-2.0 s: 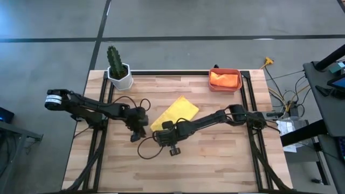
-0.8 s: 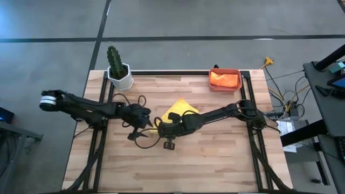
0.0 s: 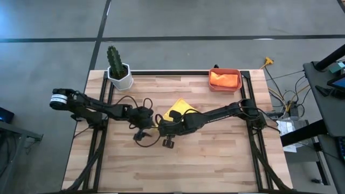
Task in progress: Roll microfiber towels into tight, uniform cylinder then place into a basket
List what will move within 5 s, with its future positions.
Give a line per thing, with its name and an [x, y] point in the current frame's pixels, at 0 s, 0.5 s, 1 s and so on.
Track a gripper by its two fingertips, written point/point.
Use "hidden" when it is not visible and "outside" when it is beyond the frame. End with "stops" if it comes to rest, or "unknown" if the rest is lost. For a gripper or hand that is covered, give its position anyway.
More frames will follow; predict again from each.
yellow microfiber towel: [175, 118] [175, 118] [171, 124] [168, 130] [167, 133] [167, 133] [167, 133] [167, 134] [168, 133] stops
robot's left gripper: [155, 127]/[151, 136] [156, 127]/[154, 133] [151, 134]/[151, 134] [150, 137]/[150, 137] [150, 140]/[150, 140] [160, 135]/[160, 135] [157, 130]/[157, 130] [154, 139]/[154, 139] [155, 140]/[155, 140] [161, 136]/[161, 136] [162, 132]/[162, 132]
robot's right gripper: [165, 130]/[165, 130] [165, 130]/[165, 130] [166, 131]/[166, 131] [168, 143]/[168, 143] [172, 141]/[172, 141] [180, 135]/[180, 135] [180, 129]/[180, 129] [181, 144]/[181, 144] [178, 144]/[178, 143] [171, 152]/[173, 145] [169, 154]/[171, 144]

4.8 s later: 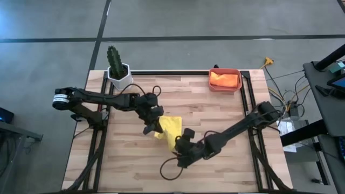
robot's left gripper: [162, 132]/[162, 132] [162, 132]/[162, 132] [162, 132]/[162, 132] [163, 132]/[163, 132] [162, 133]/[162, 133] [161, 134]/[161, 134] [154, 138]/[154, 138] [157, 133]/[157, 133] [160, 130]/[160, 130] [158, 128]/[158, 128] [159, 124]/[159, 126]
robot's right gripper: [173, 152]/[175, 142] [165, 150]/[169, 141] [163, 151]/[169, 145] [165, 144]/[173, 141] [167, 141]/[174, 138] [177, 143]/[179, 142] [178, 144]/[178, 144] [182, 131]/[182, 130] [179, 125]/[179, 125] [180, 124]/[181, 124] [182, 123]/[182, 122]

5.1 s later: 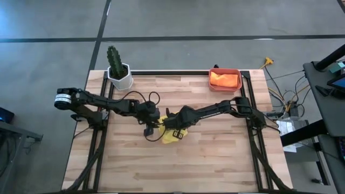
robot's left gripper: [159, 123]/[159, 127] [159, 123]/[159, 129] [156, 123]/[157, 130] [155, 123]/[156, 129] [166, 128]/[166, 135] [173, 136]/[173, 143] [175, 135]/[175, 142] [176, 135]/[176, 140] [175, 134]/[174, 141] [175, 134]/[175, 142] [176, 136]/[176, 139]
robot's right gripper: [181, 122]/[181, 122] [180, 120]/[180, 119] [178, 121]/[180, 116] [175, 117]/[178, 111] [178, 116]/[181, 111] [184, 130]/[185, 125] [184, 134]/[183, 128] [181, 130]/[180, 127] stops

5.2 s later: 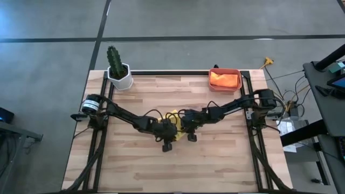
robot's left gripper: [176, 138]/[176, 140] [172, 133]/[172, 133] [171, 140]/[171, 143] [174, 138]/[174, 146] [175, 137]/[174, 144] [174, 138]/[174, 139] [172, 136]/[172, 136] [166, 129]/[166, 129] [165, 128]/[166, 130] [178, 126]/[179, 131] [176, 130]/[177, 134]

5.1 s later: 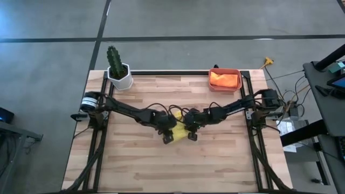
yellow microfiber towel: [177, 127] [177, 127] [177, 127] [177, 127] [177, 127] [177, 127] [178, 130] [180, 134] [180, 137] [181, 136] [181, 134]
robot's left gripper: [172, 128]/[173, 133] [168, 118]/[170, 123] [173, 126]/[173, 132] [174, 138]/[174, 143] [175, 138]/[175, 144] [173, 139]/[173, 145] [173, 140]/[173, 144] [171, 146]/[171, 146] [172, 146]/[172, 146] [176, 144]/[176, 150] [177, 139]/[178, 147]
robot's right gripper: [185, 129]/[185, 128] [185, 129]/[185, 128] [185, 126]/[185, 124] [194, 133]/[192, 127] [192, 133]/[189, 128] [191, 135]/[187, 130] [189, 135]/[187, 132] [191, 142]/[191, 142] [193, 146]/[193, 146] [192, 143]/[192, 143] [190, 142]/[190, 142]

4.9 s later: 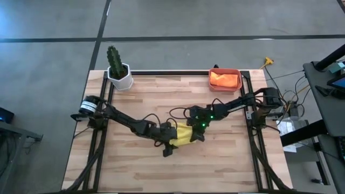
yellow microfiber towel: [182, 134] [180, 133] [180, 133] [180, 134] [180, 136] [180, 138] [180, 140] [180, 140] [179, 141] [178, 142] [178, 144]
robot's left gripper: [177, 139]/[178, 147] [177, 140]/[178, 147] [177, 143]/[177, 144] [175, 145]/[175, 145] [174, 145]/[174, 145] [172, 146]/[172, 146] [171, 149]/[171, 149] [174, 149]/[174, 149] [174, 149]/[174, 149] [166, 150]/[166, 152] [167, 151]/[165, 155]
robot's right gripper: [190, 142]/[190, 142] [188, 138]/[188, 138] [188, 137]/[188, 136] [190, 139]/[190, 139] [189, 142]/[189, 142] [190, 144]/[189, 142] [189, 154]/[185, 150] [184, 151]/[182, 147] [182, 145]/[182, 145] [183, 151]/[183, 151] [183, 149]/[183, 149]

